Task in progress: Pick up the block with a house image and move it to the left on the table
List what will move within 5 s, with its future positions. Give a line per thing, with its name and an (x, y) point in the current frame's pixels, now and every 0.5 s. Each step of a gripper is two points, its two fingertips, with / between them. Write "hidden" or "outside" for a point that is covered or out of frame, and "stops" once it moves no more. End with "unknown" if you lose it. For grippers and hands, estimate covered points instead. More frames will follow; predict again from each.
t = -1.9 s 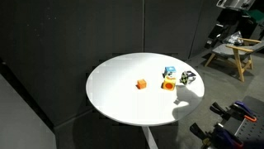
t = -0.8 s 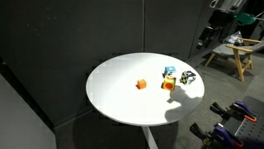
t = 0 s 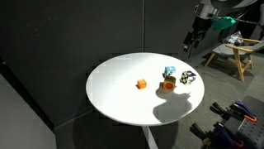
gripper: (195, 48)/(186, 52) (192, 50)/(184, 55) (188, 53)/(181, 60) (183, 60)/(178, 67) (180, 63)/(176, 69) (180, 62)/(175, 69) (180, 65)/(176, 71) (180, 67)/(176, 73) (177, 69)/(174, 75) (175, 70)/(173, 77) (175, 71)/(173, 77)

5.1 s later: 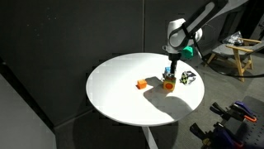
gripper: (175, 71)/(173, 77) (174, 73)/(173, 79) (174, 75)/(173, 81) (175, 76)/(174, 82) (175, 77)/(174, 83) (174, 77)/(173, 82) (173, 79)/(173, 80) (175, 79)/(175, 79) (176, 76)/(176, 76) (177, 75)/(177, 75) (170, 78)/(170, 78)

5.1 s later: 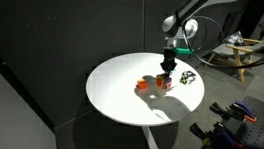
yellow multicolored picture block: (164, 82) (159, 77) (159, 77) (159, 77) (160, 77) (163, 75) (164, 80) (163, 85) (163, 86) (163, 86) (161, 84)
gripper: (168, 77)/(168, 77) (162, 74)/(162, 74) (163, 74)/(163, 74) (163, 74)/(163, 74) (163, 73)/(163, 73) (167, 72)/(166, 72) (168, 77)/(168, 77) (166, 82)/(166, 82) (166, 83)/(166, 83) (166, 83)/(166, 83) (163, 81)/(163, 81)

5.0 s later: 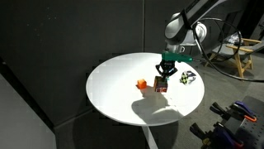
yellow multicolored picture block: (161, 84) (159, 84) (158, 87) (157, 91) (156, 93) stops
gripper: (163, 81)/(163, 81) (161, 80)/(161, 80) (159, 84)/(159, 84) (159, 87)/(159, 87) (162, 89)/(155, 86) (170, 87)/(156, 84) (179, 82)/(164, 82) (188, 78)/(174, 80) (199, 74)/(185, 77) (208, 73)/(193, 76) (210, 69)/(198, 73)

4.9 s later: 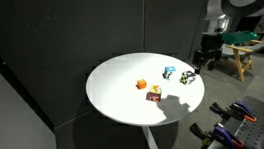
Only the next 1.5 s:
gripper: (210, 71)/(197, 74) (211, 63)/(200, 67) (218, 61)/(207, 64) (224, 61)/(213, 65)

